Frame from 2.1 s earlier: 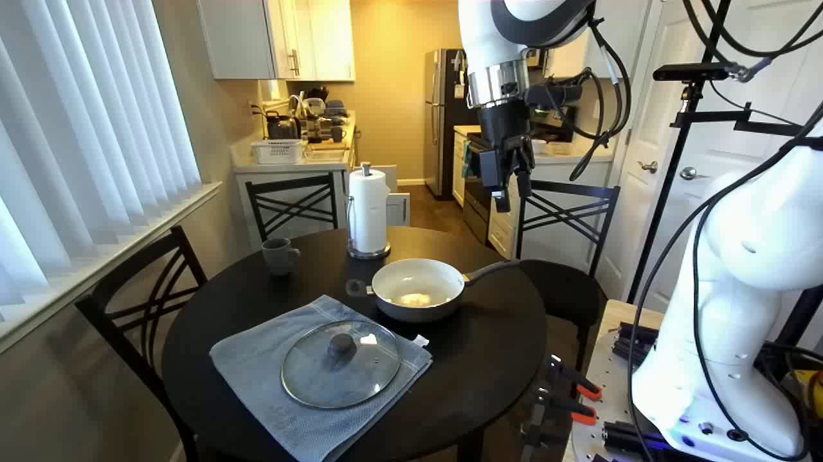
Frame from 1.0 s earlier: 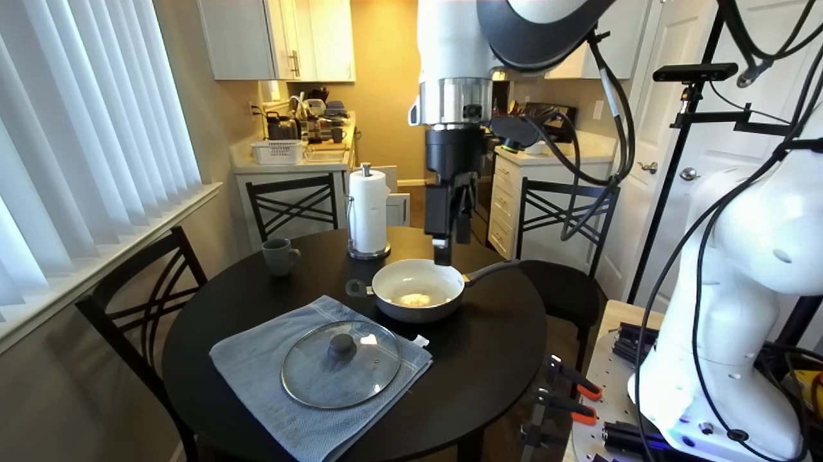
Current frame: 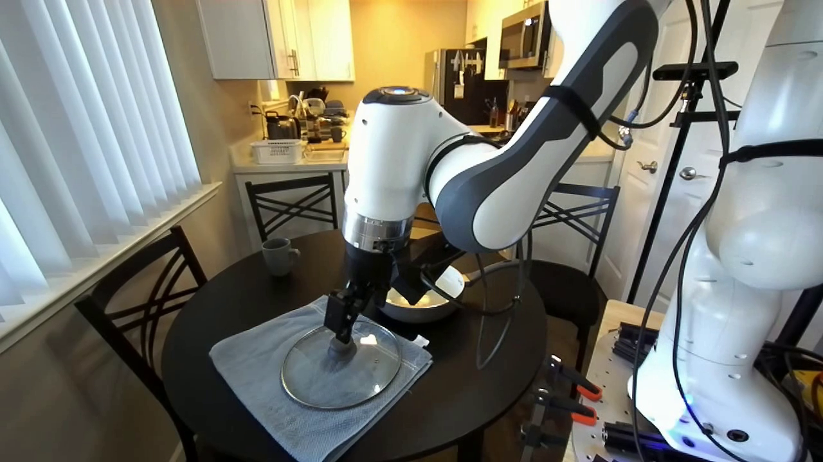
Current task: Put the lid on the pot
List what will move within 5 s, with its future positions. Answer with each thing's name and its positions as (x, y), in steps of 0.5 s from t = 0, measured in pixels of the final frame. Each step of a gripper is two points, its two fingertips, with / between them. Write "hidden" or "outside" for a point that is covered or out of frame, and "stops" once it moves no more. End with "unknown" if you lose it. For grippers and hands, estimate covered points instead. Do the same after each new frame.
gripper: (377, 305)/(344, 337) (374, 306)/(341, 340) (374, 306)/(341, 340) (374, 306)/(341, 340) (366, 277)/(332, 302) (352, 280)/(325, 303) (339, 319)/(313, 345) (335, 320)/(306, 340) (358, 318)/(332, 340) (349, 331)/(324, 355) (356, 329)/(330, 350)

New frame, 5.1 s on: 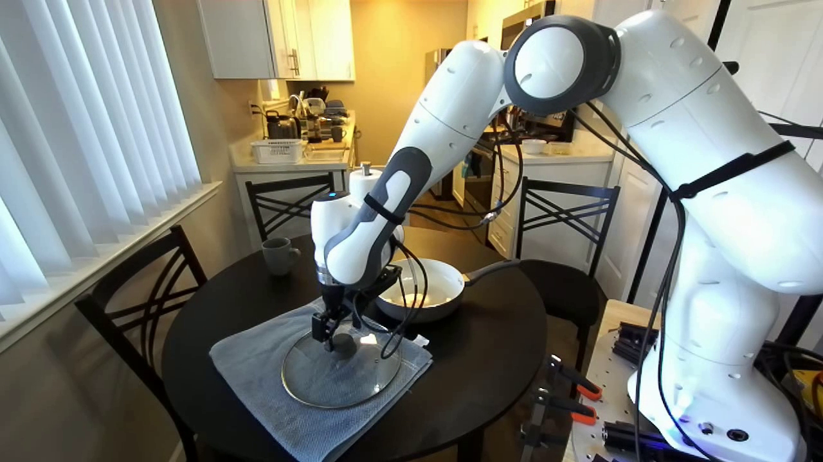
glass lid with dark knob: (341, 362) (341, 362) (341, 362) (341, 362) (339, 360) (340, 344) (354, 309) (379, 288) (407, 272) (425, 262) (418, 270)
gripper: (356, 328)/(330, 349) (357, 330)/(331, 352) (355, 330)/(329, 351) (348, 340)/(332, 354) (347, 339)/(332, 353) (347, 319)/(330, 335) (357, 287)/(338, 299) (402, 265)/(383, 272) (424, 256)/(407, 261) (438, 244)/(419, 247) (426, 256)/(408, 259)

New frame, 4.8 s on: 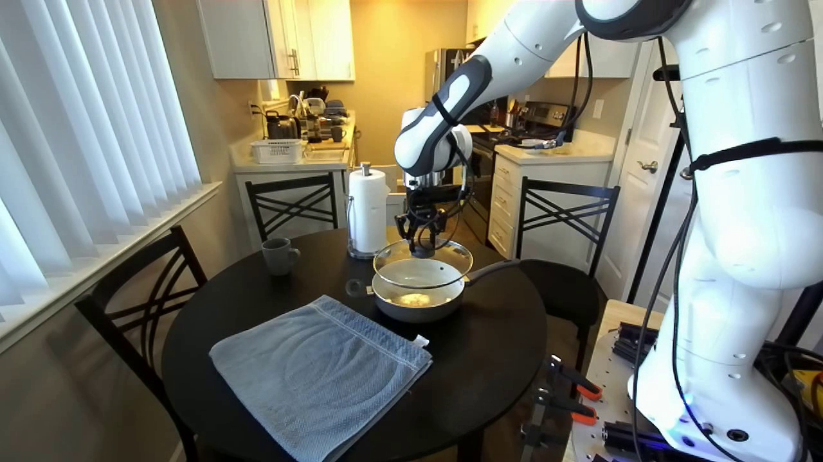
glass lid with dark knob: (423, 263) (410, 280) (410, 279) (417, 281) (419, 286) stops
gripper: (432, 248)/(413, 251) (418, 270)/(400, 272) (415, 271)/(396, 271) (427, 268)/(409, 267) (428, 271)/(411, 275) (425, 274)/(407, 278) (423, 279)/(404, 281) (422, 279)/(403, 280) (427, 278)/(407, 280) (434, 273)/(404, 278) (438, 267)/(407, 273)

